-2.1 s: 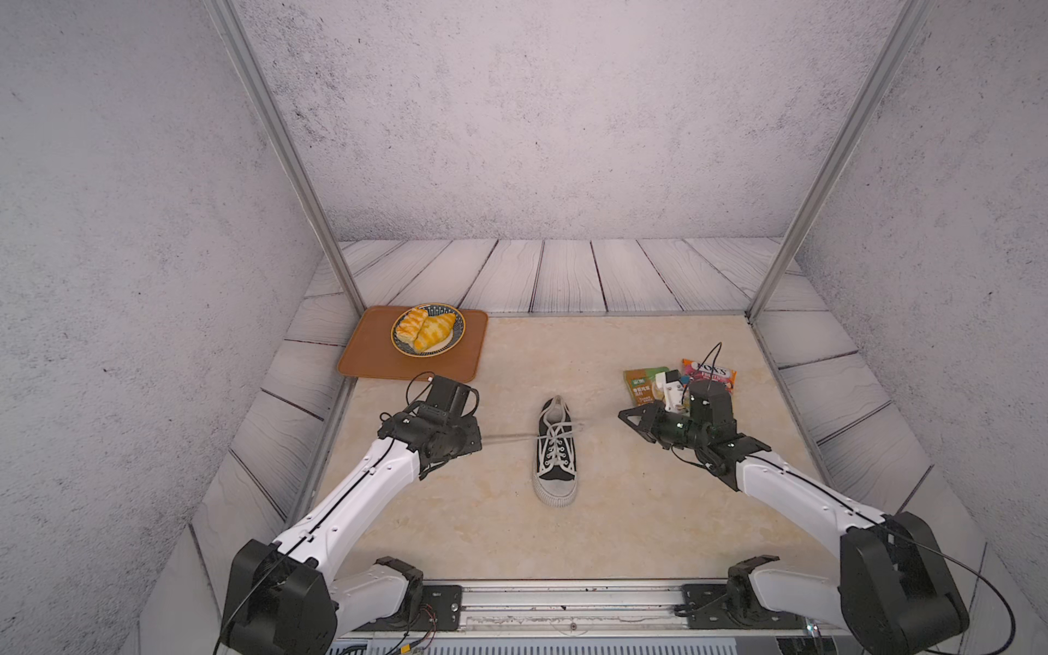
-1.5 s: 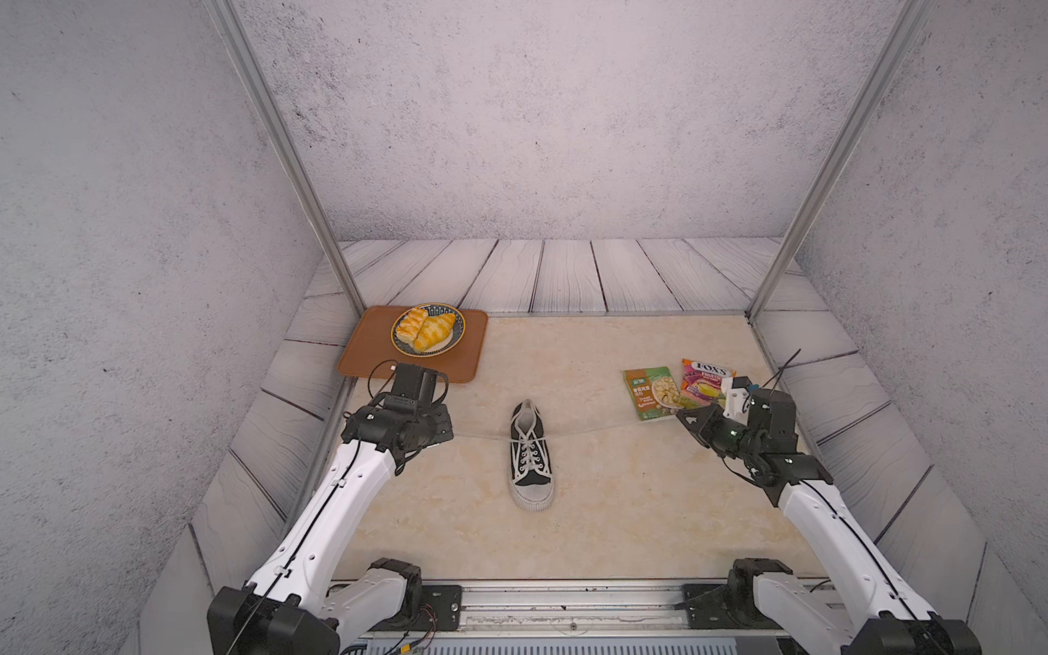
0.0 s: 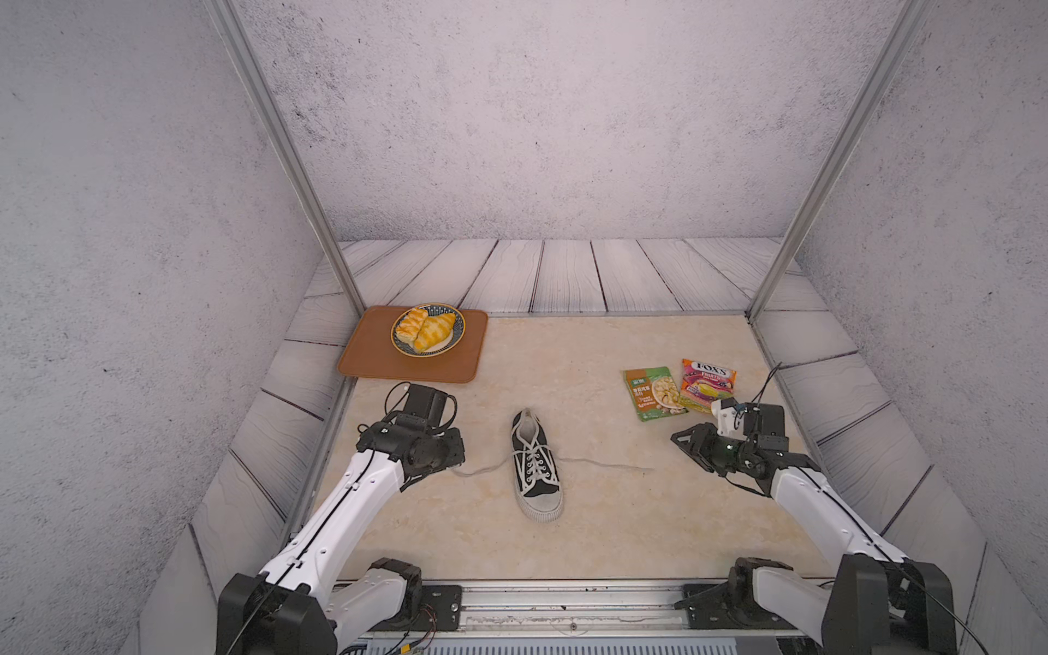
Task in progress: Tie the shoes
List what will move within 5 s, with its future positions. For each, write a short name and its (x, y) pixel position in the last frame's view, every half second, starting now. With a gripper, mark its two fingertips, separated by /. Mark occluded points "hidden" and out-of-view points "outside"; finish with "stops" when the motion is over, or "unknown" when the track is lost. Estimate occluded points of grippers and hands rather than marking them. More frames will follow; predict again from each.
robot's left gripper: (447, 458)/(459, 454) (460, 464)/(486, 463) (476, 460)/(503, 462) (476, 470)/(506, 472) (478, 469)/(505, 470) (486, 470)/(487, 470) (486, 462)/(487, 462) (497, 446)/(498, 446) (503, 444)/(505, 444) stops
robot's right gripper: (672, 438)/(680, 445) (637, 441)/(649, 445) (627, 444)/(639, 447) (623, 444)/(636, 447) (623, 443)/(635, 445) (623, 443)/(634, 445) (613, 447)/(625, 448) (601, 452)/(614, 450) (560, 441)/(569, 435) (516, 448)/(522, 438) (511, 447)/(514, 440)

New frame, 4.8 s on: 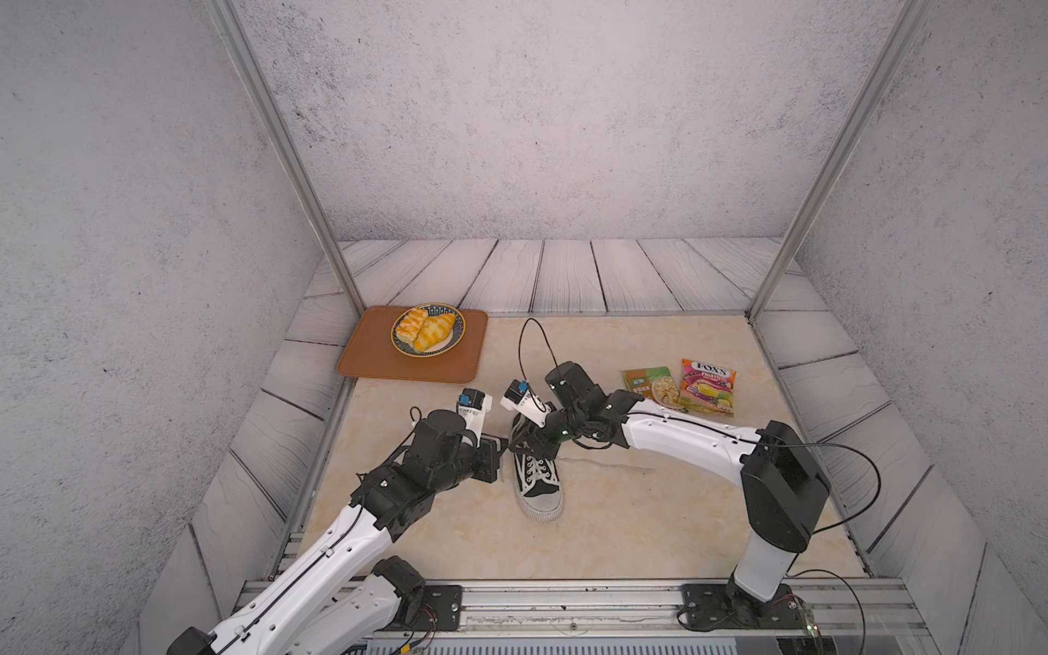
robot's left gripper: (505, 442)/(506, 443) (503, 448)/(504, 448) (493, 460)/(509, 463) (505, 455)/(521, 459) (513, 451)/(529, 455) (525, 443)/(533, 446) (529, 443)/(531, 444) (528, 445)/(530, 445) (531, 448)/(532, 449) stops
robot's right gripper: (510, 449)/(515, 440) (513, 439)/(513, 438) (523, 439)/(524, 439) (525, 440)/(525, 440) (525, 440)/(525, 440) (524, 439)/(525, 438) (524, 438)/(526, 436) (556, 441)/(571, 432) (621, 453)/(639, 455) (636, 464)/(652, 469) (640, 464)/(651, 469)

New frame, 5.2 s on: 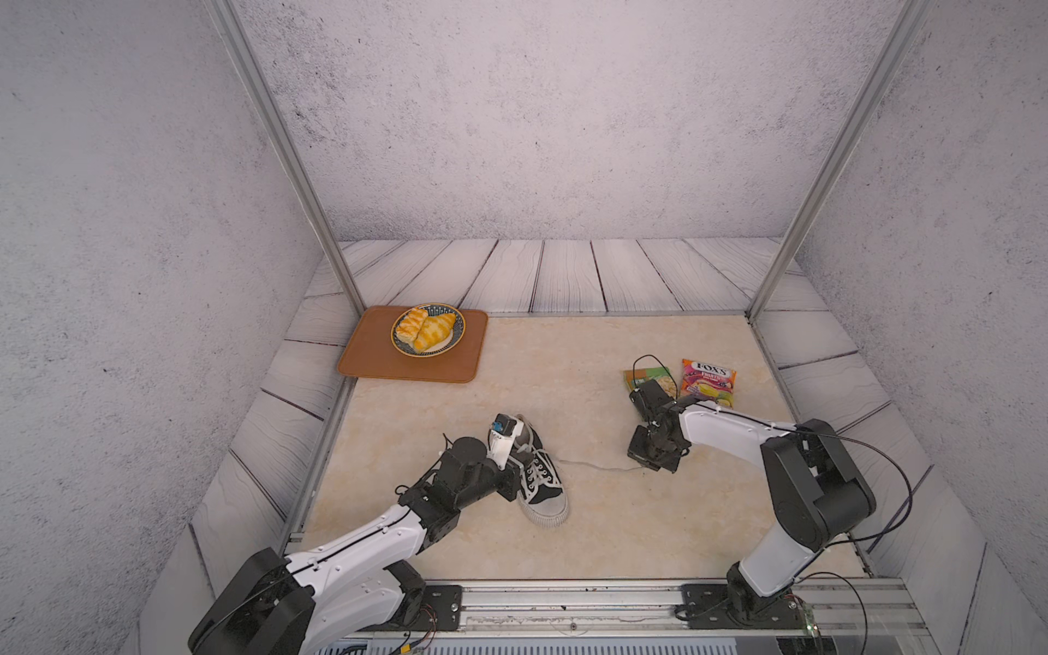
robot's left gripper: (531, 456)/(532, 456) (526, 457)/(527, 458) (529, 458)/(530, 459) (533, 464)/(534, 465) (535, 470)/(536, 471) (534, 466)/(535, 467) (534, 465)/(535, 466) (535, 463)/(536, 464) (533, 462)/(534, 463) (515, 457)/(525, 463) (490, 466)/(507, 469)
robot's right gripper: (644, 464)/(645, 464) (617, 400)/(617, 400) (530, 381)/(530, 381) (506, 426)/(507, 426) (502, 434)/(513, 428) (529, 442)/(541, 439) (523, 452)/(535, 450) (524, 461)/(534, 459) (528, 457)/(529, 457) (532, 448)/(532, 448) (532, 444)/(533, 444)

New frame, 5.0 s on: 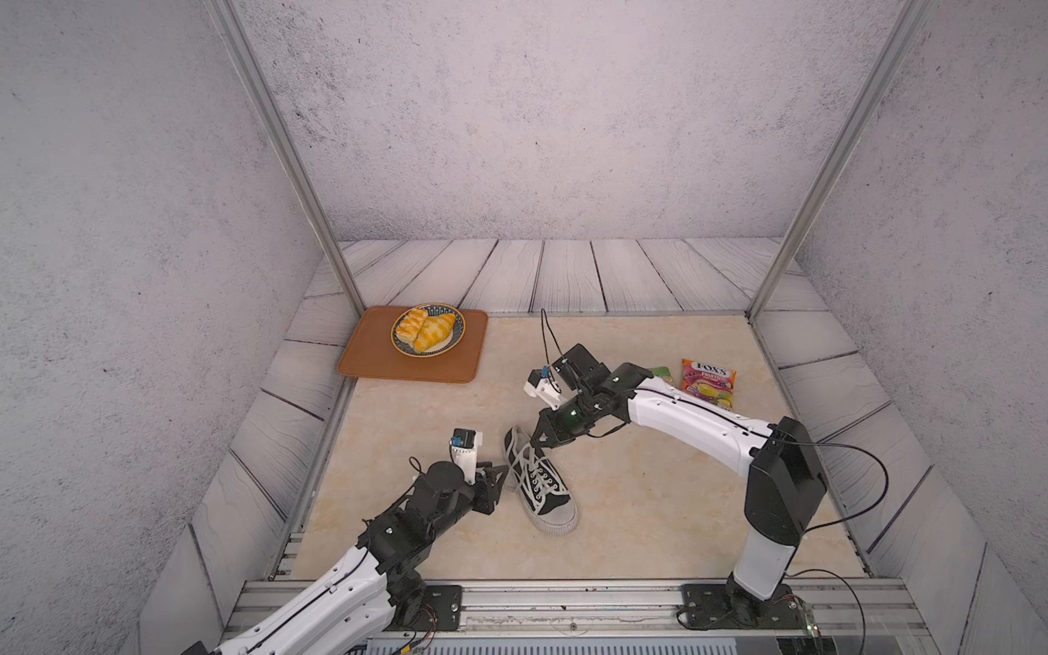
robot's left gripper: (490, 466)/(507, 469) (494, 481)/(511, 485) (509, 472)/(509, 472) (503, 479)/(503, 479) (528, 494)/(529, 494) (551, 486)/(563, 484) (535, 485)/(558, 485) (537, 489)/(572, 495) (532, 484)/(567, 497) (506, 457)/(542, 470) (508, 446)/(533, 453)

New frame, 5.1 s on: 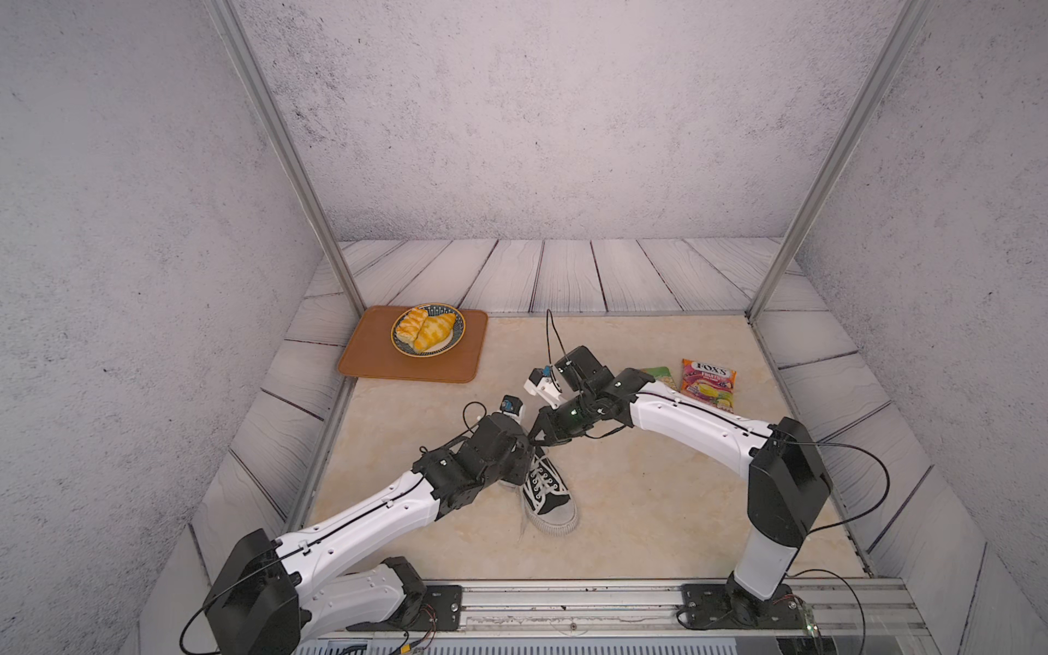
black sneaker with white laces: (542, 480) (540, 478) (537, 477) (537, 475) (538, 471) (539, 467) (541, 464) stops
robot's right gripper: (527, 444)/(527, 444) (529, 446)/(531, 445) (545, 477)/(553, 474) (516, 516)/(524, 510) (514, 527)/(525, 521) (521, 515)/(534, 509) (518, 508)/(532, 503) (522, 495)/(527, 494) (530, 497)/(531, 497) (540, 489)/(541, 489) (536, 487)/(537, 486)

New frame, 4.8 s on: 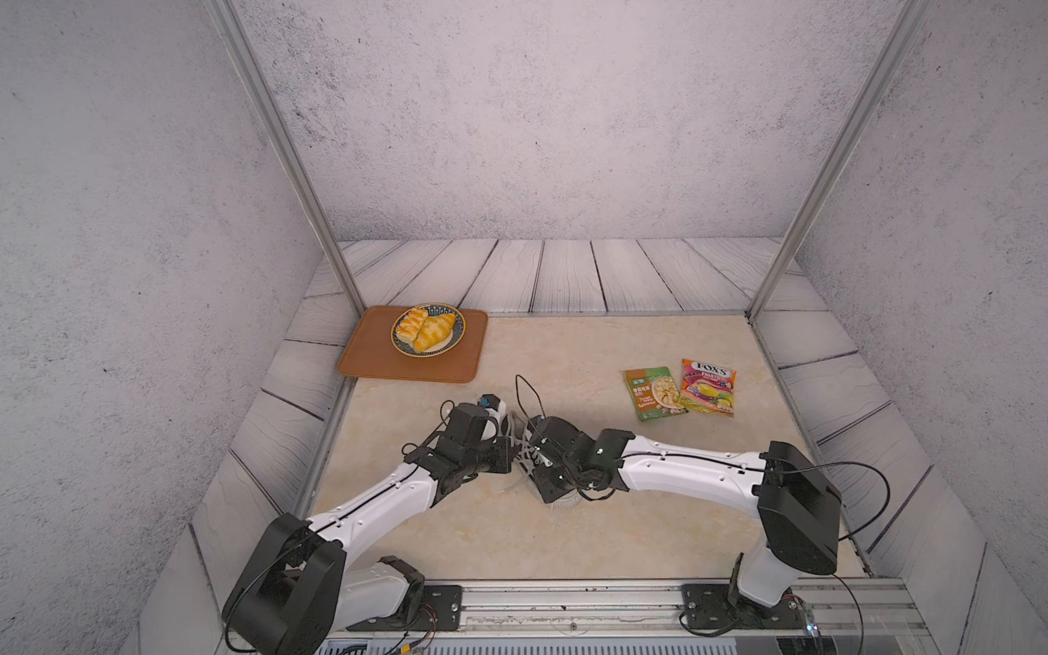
robot's left gripper: (516, 449)/(517, 450) (514, 447)/(515, 447) (511, 438)/(512, 439) (506, 439)/(507, 439) (501, 439)/(507, 438) (490, 439)/(505, 437) (486, 455)/(502, 452) (495, 465)/(509, 461) (513, 471)/(525, 466) (523, 454)/(527, 452) (519, 452)/(529, 448)
robot's right gripper: (541, 482)/(542, 482) (543, 486)/(544, 486) (541, 497)/(541, 497) (554, 474)/(555, 473) (551, 448)/(551, 448) (548, 446)/(549, 445) (546, 443)/(547, 443) (544, 438)/(545, 438) stops

